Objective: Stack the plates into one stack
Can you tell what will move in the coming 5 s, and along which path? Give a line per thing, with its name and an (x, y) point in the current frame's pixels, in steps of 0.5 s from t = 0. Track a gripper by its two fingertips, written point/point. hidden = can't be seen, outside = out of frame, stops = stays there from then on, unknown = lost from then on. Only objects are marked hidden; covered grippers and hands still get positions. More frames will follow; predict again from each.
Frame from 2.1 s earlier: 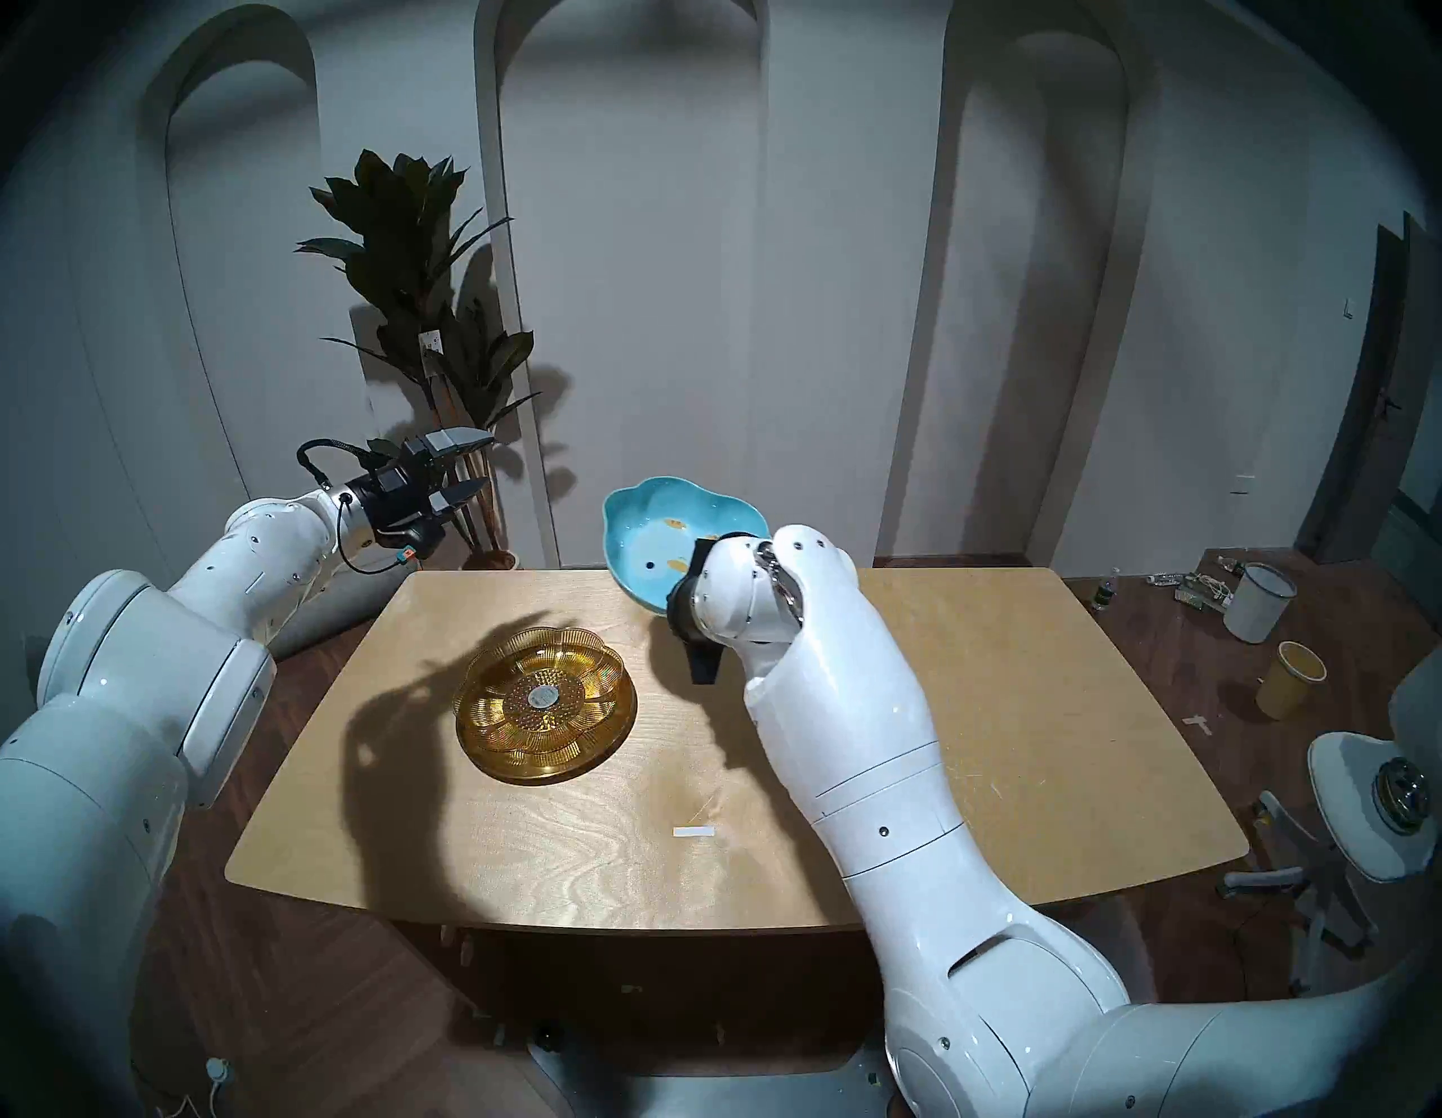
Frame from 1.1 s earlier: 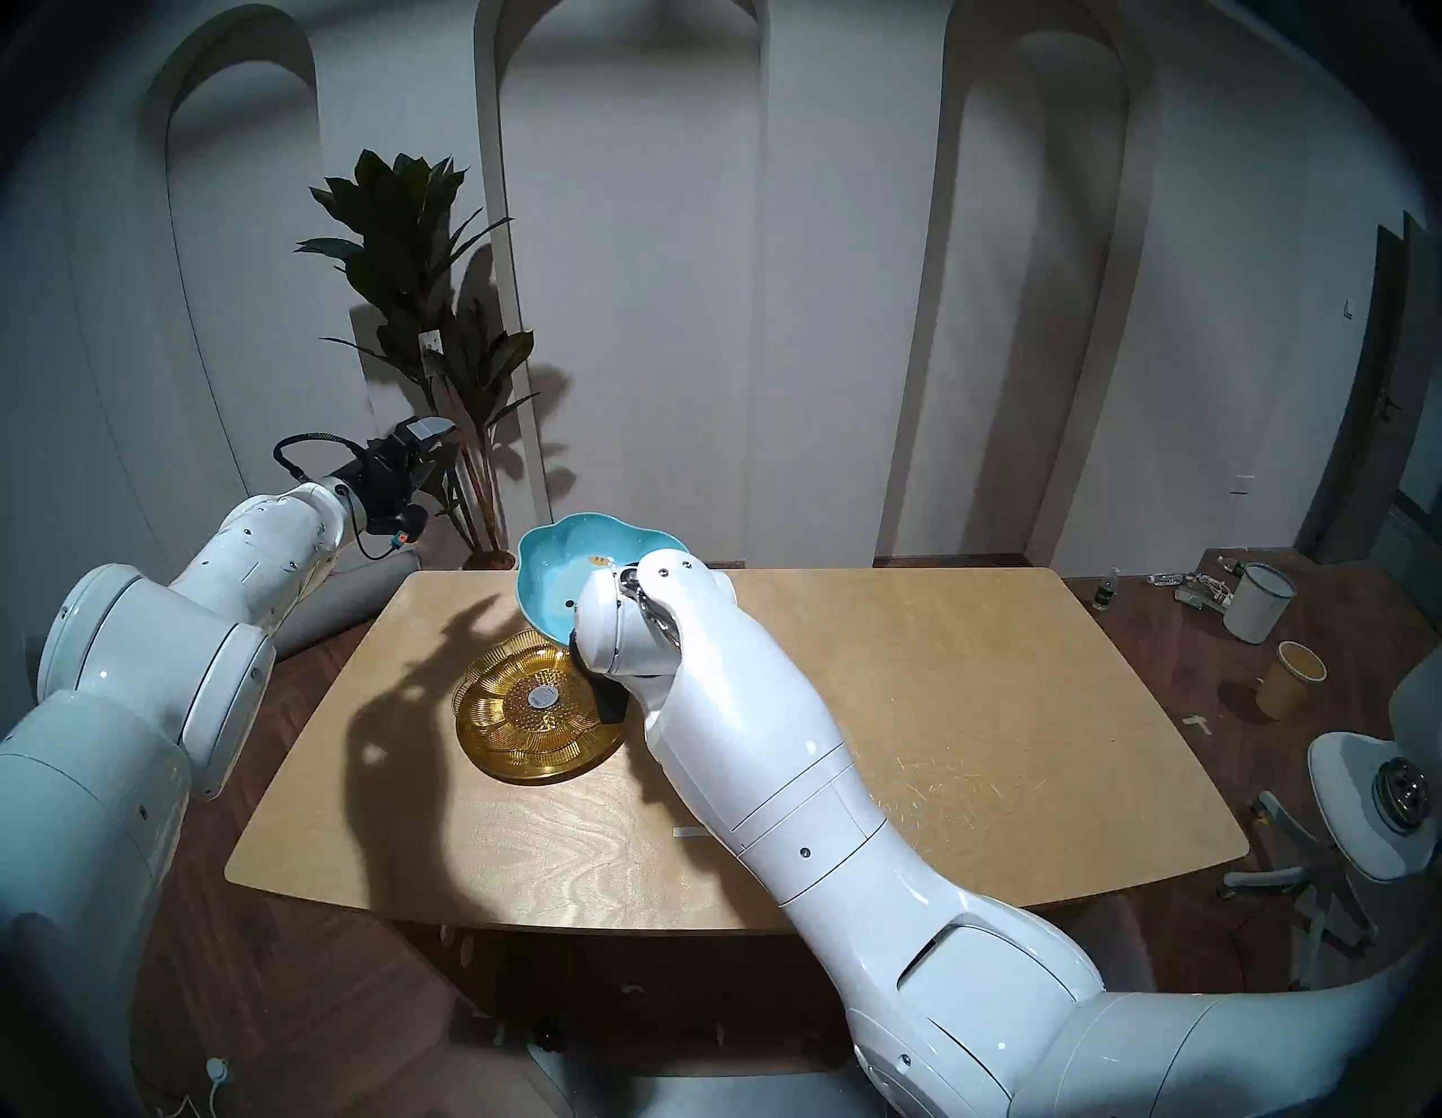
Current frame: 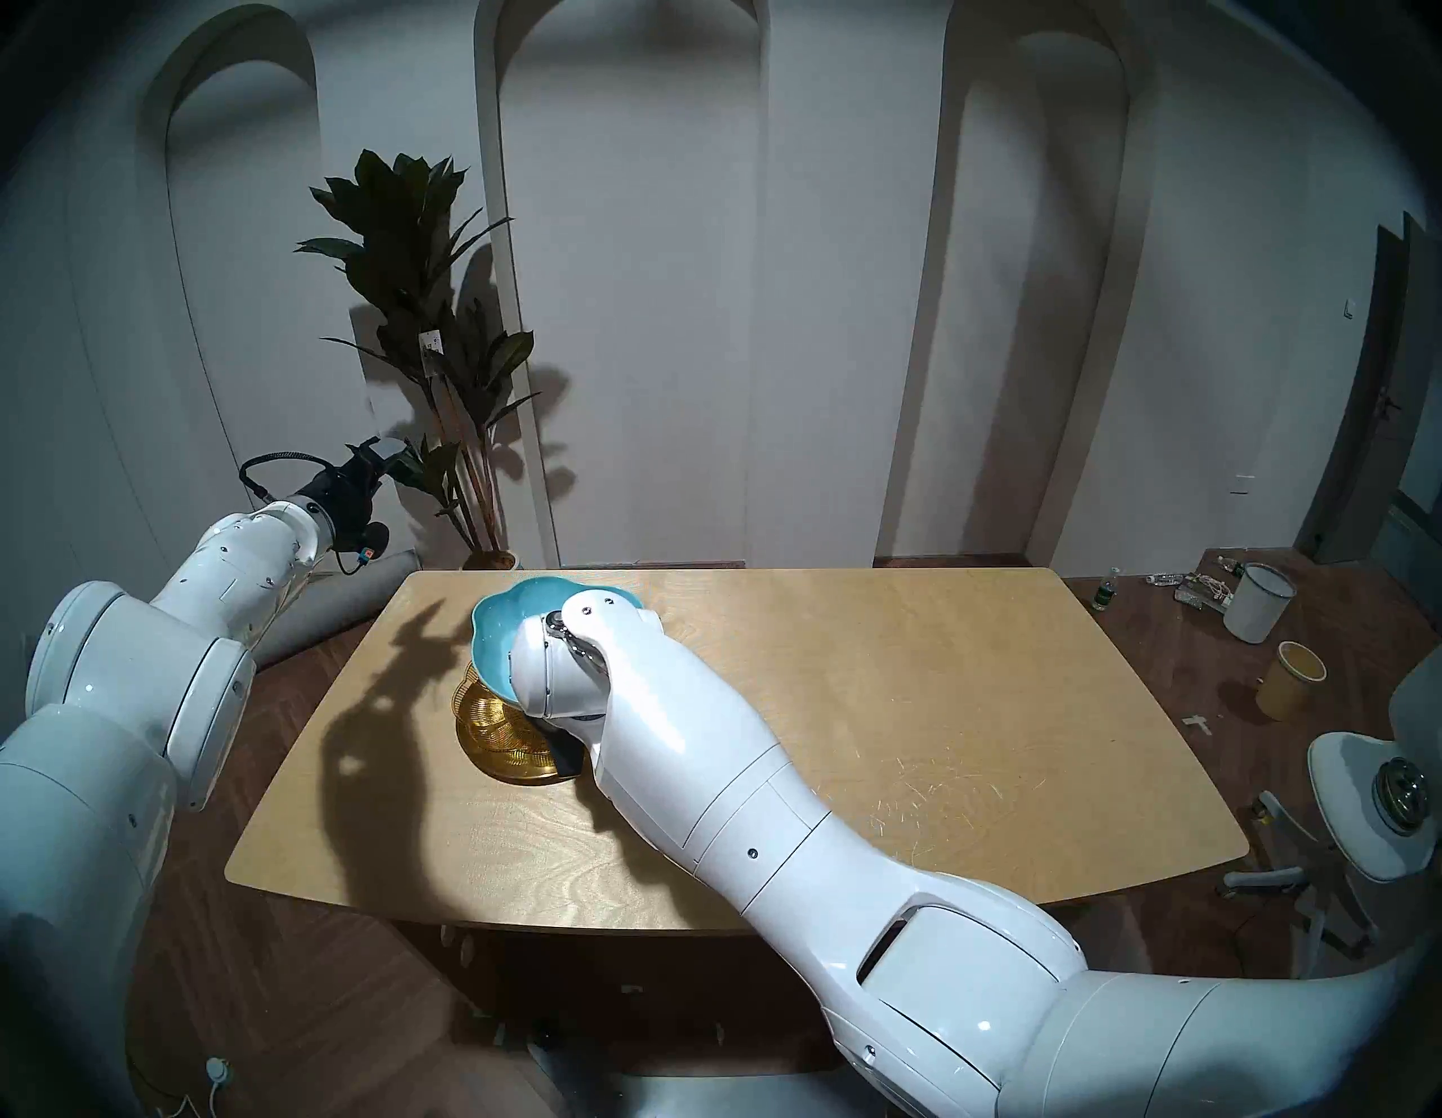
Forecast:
blue flower-shaped plate: (559, 645) (548, 654) (538, 665) (532, 667) (532, 667) (532, 674) (538, 679) (533, 680) (530, 681) hidden (536, 679)
robot's left gripper: (393, 448)/(369, 485) (385, 458)/(360, 495) (378, 464)/(353, 501) (374, 466)/(349, 504) (378, 468)/(353, 505) (391, 467)/(365, 504) (393, 466)/(367, 503) (400, 464)/(374, 501) (412, 462)/(385, 499) (386, 442)/(359, 480) (366, 444)/(338, 482)
robot's right gripper: (543, 719)/(542, 717) (531, 729)/(531, 727) (523, 739)/(523, 736) (517, 741)/(517, 739) (514, 741)/(514, 738) (510, 759)/(506, 698) (501, 751)/(498, 688) (486, 747)/(482, 688) (457, 744)/(449, 676) (441, 749)/(430, 679) (443, 663)/(432, 592)

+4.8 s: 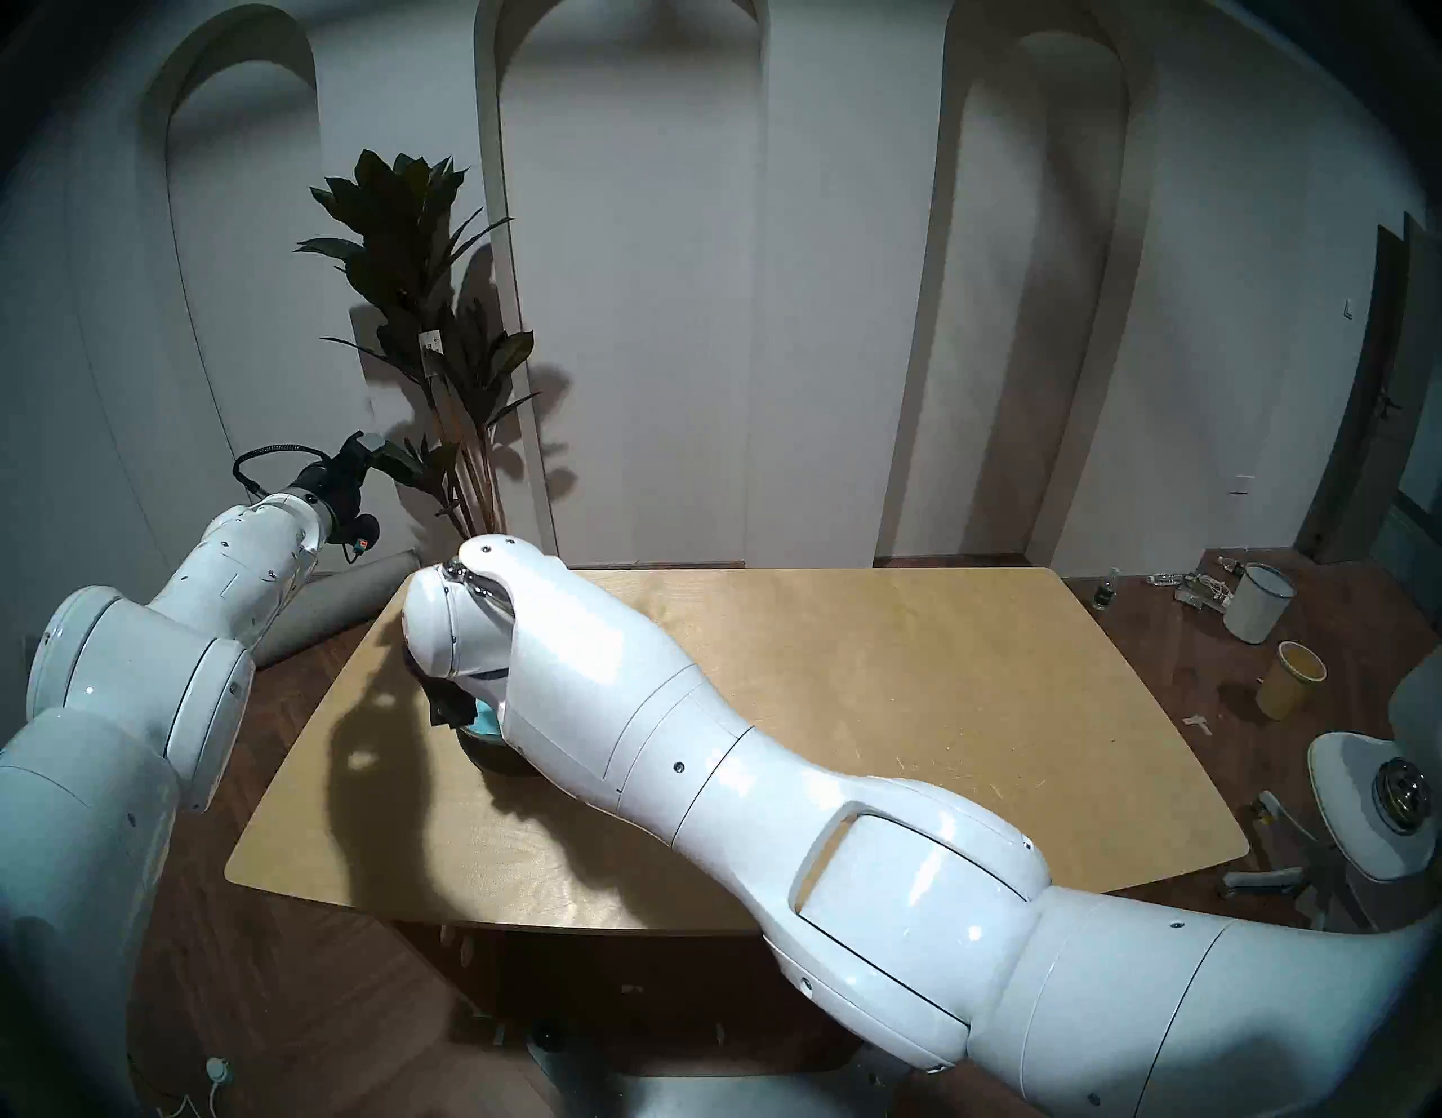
robot's left gripper: (370, 443)/(343, 481) (368, 441)/(342, 480) (407, 422)/(383, 462) (462, 414)/(441, 453) (512, 406)/(495, 445) (597, 461)/(587, 499) (585, 389)/(584, 429) (542, 374)/(554, 416) (532, 401)/(556, 449) (521, 412)/(549, 465) (450, 381)/(496, 429)
robot's right gripper: (424, 702)/(412, 630) (524, 607)/(518, 540) (686, 585)/(680, 526) (839, 591)/(828, 537) (940, 511)/(919, 458) (971, 482)/(932, 438) (983, 451)/(927, 426) (959, 403)/(894, 409) (941, 390)/(875, 410) (964, 384)/(894, 405) (985, 403)/(915, 423)

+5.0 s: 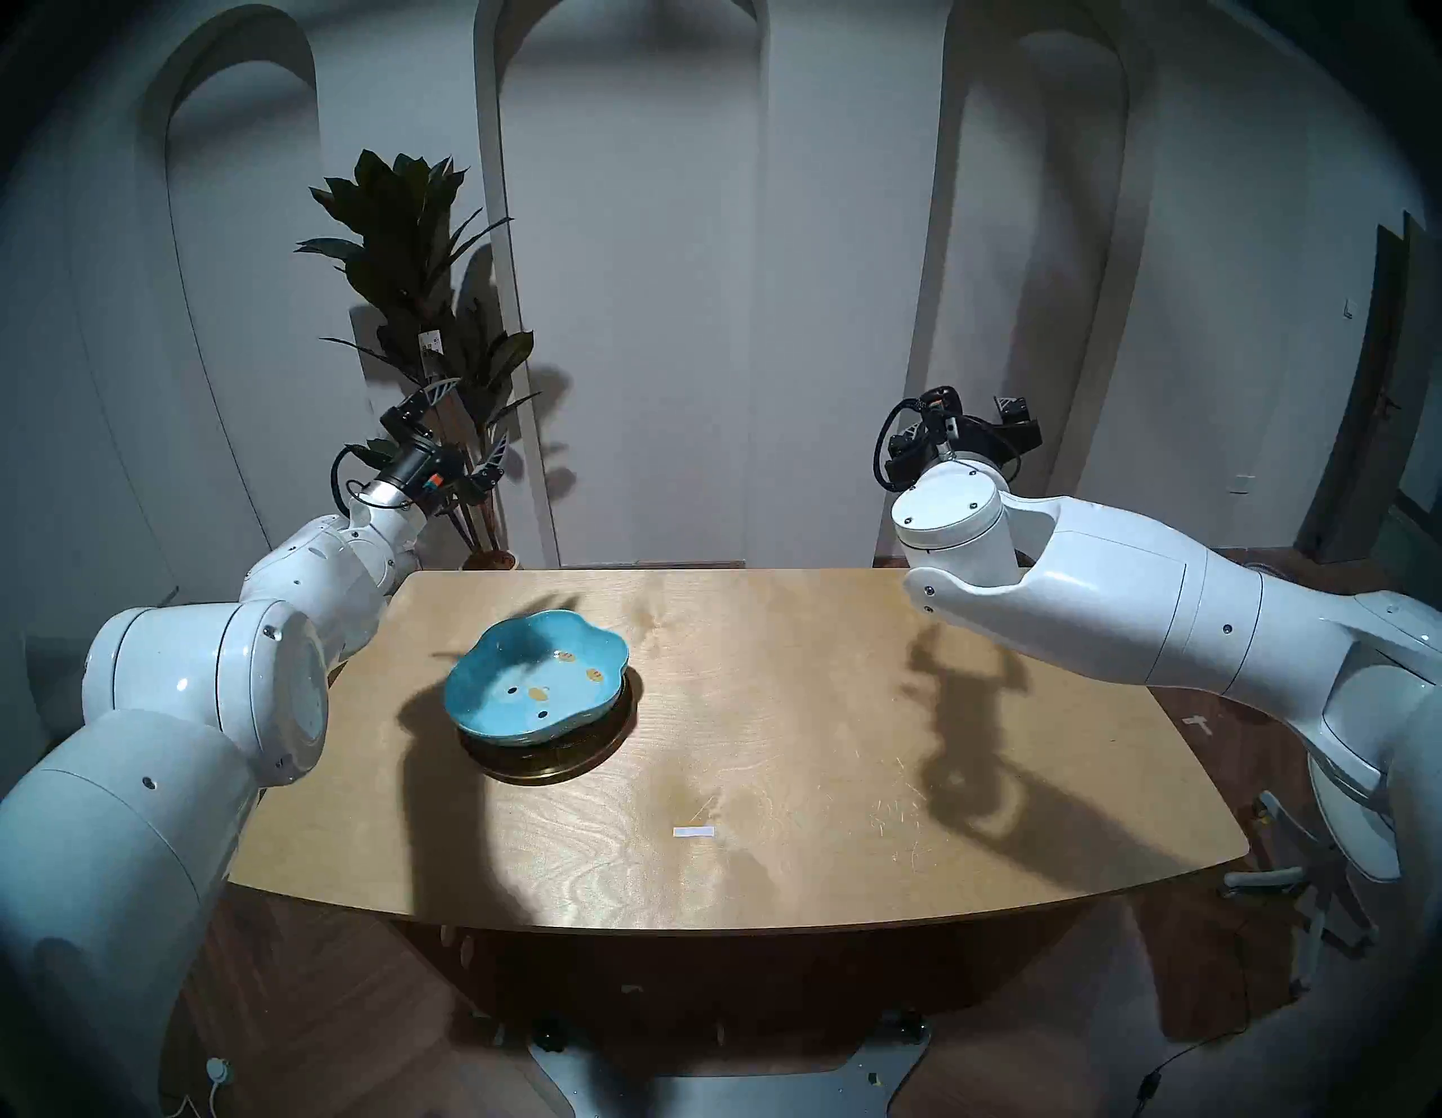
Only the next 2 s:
robot's left gripper: (450, 381)/(496, 429) (451, 383)/(500, 425) (459, 415)/(505, 452) (465, 423)/(510, 459) (473, 416)/(517, 453)
robot's right gripper: (985, 403)/(915, 423) (986, 405)/(916, 426) (1008, 403)/(936, 409) (1013, 396)/(940, 391) (1026, 410)/(956, 392)

